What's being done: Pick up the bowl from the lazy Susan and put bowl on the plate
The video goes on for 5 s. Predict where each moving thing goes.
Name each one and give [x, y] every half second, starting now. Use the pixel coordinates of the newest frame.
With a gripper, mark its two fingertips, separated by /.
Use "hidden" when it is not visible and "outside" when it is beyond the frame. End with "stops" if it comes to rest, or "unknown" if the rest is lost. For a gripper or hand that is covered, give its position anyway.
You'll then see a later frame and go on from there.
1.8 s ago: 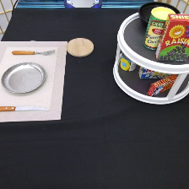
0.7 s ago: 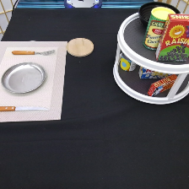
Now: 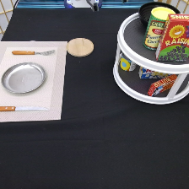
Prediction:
black bowl: [159, 17] [159, 17] [159, 17] [159, 17] [158, 17] [152, 19] [148, 22] [146, 25] stops
green parmesan canister: [158, 29] [158, 29] [158, 29] [158, 29] [160, 30] [166, 31] [172, 33] [176, 33] stops
red raisin box: [176, 38] [176, 38] [176, 38] [177, 38] [179, 38] [185, 38] [187, 38] stops
pineapple can: [128, 61] [128, 61] [128, 61] [128, 62] [128, 63] [130, 69] [134, 75] [139, 78] [141, 79] stops
blue and yellow box: [154, 70] [154, 70] [154, 70] [154, 70] [155, 70] [155, 71] [157, 72] [158, 72] stops
red butter box: [163, 85] [163, 85] [163, 85] [163, 85] [165, 85] [173, 84] [179, 81] [182, 78] stops
gripper: [97, 10]/[122, 3] [102, 18]/[125, 7] [106, 26]/[129, 16] [108, 33]/[129, 24] [108, 38]/[128, 29] [106, 46]/[128, 37] [108, 54]/[130, 45] [113, 59]/[136, 49] [114, 60]/[138, 49] [109, 42]/[135, 27] [103, 26]/[128, 13]

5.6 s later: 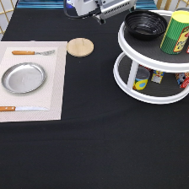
black bowl: [146, 25] [146, 25] [146, 25] [146, 25] [146, 25] [146, 25] [146, 23] [141, 8] [126, 5] [105, 11] [82, 18]
gripper: [104, 22]/[129, 11] [107, 21]/[132, 12] [111, 23]/[135, 14] [115, 23]/[139, 14] [111, 26]/[135, 20] [116, 24]/[134, 20] [125, 22]/[127, 22] [123, 8]/[124, 7] outside [85, 4]/[86, 4] [66, 10]/[67, 10]

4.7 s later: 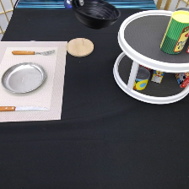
black bowl: [96, 14] [74, 22] [56, 35] [41, 45] [29, 53] [23, 60] [16, 66] [20, 70] [21, 71] [21, 71] [20, 72]
gripper: [78, 7]/[79, 6] [59, 14]/[60, 14] [50, 24]/[50, 24] [43, 34]/[43, 35] [30, 43]/[30, 43] [20, 47]/[19, 47] [22, 54]/[22, 54] [29, 60]/[29, 60] [29, 61]/[29, 61] [30, 61]/[29, 61] [32, 59]/[29, 64]

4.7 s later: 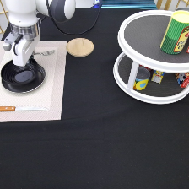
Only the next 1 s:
gripper: [30, 61]/[29, 61] [33, 57]/[29, 65] [31, 42]/[29, 56]

